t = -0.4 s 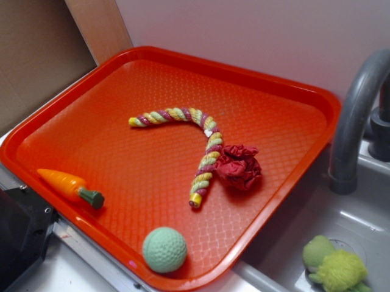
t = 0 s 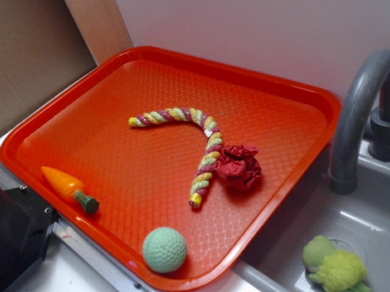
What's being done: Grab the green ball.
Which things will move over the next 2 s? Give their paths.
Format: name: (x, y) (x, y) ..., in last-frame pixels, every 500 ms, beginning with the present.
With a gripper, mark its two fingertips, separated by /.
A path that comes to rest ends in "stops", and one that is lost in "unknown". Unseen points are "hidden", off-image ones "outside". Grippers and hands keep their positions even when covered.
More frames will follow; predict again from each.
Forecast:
green dimpled ball: (165, 250) (165, 250) (165, 250) (160, 252) (96, 151)
robot's right gripper: outside (67, 116)/(98, 121) (150, 214)/(187, 234) (160, 254)/(190, 275) (96, 142)/(110, 160)

